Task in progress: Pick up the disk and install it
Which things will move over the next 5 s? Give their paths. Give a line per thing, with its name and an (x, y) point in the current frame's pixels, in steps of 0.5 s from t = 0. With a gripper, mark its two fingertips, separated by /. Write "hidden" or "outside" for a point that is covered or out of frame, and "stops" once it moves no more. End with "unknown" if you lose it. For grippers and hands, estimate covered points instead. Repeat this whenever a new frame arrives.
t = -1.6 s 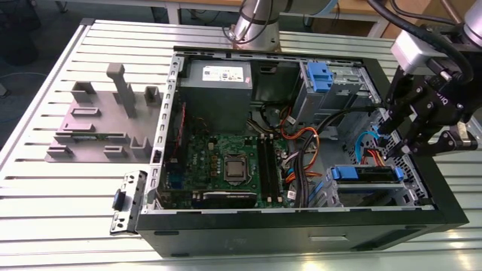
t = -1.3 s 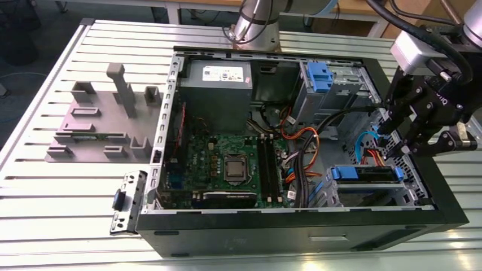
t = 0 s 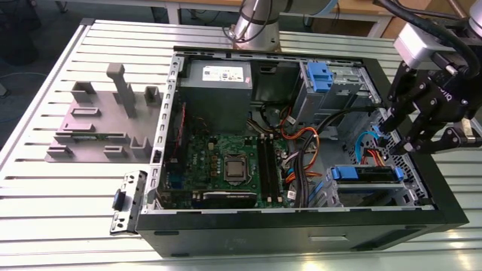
gripper: (386, 130)/(396, 151) (384, 131)/(394, 152) (382, 132)/(392, 153) (381, 134)/(391, 155) (381, 134)/(390, 155) (381, 134)/(390, 155) (382, 140)/(387, 150) (384, 143)/(385, 147) (384, 143)/(385, 147) (385, 148)/(386, 151) (385, 156)/(386, 160)

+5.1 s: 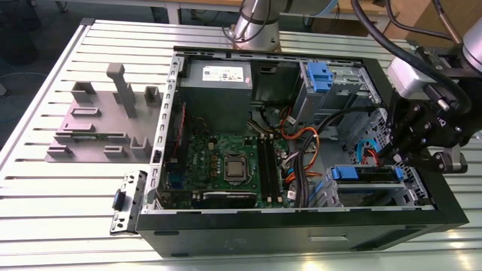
gripper: (384, 157)/(386, 161) (381, 159)/(382, 163) (378, 158)/(380, 162) (378, 161)/(379, 165) (376, 164)/(377, 167) stops

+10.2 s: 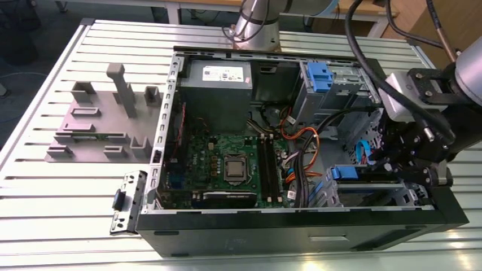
gripper: (375, 159)/(378, 167) (376, 158)/(378, 166) (377, 161)/(377, 161) (376, 163)/(376, 163) (374, 164)/(374, 164) (374, 166)/(374, 166) (373, 168)/(373, 168) (374, 168)/(374, 168) (378, 165)/(378, 165) (382, 164)/(382, 164) (386, 162)/(386, 162)

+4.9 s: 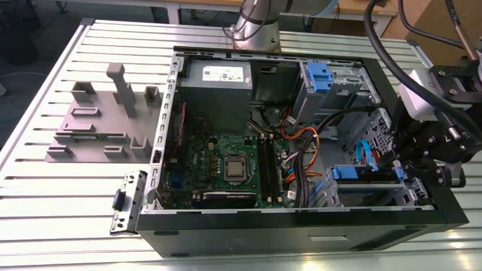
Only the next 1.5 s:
gripper: (385, 163)/(385, 163) (389, 159)/(389, 160) (393, 156)/(393, 156) (396, 154)/(396, 154)

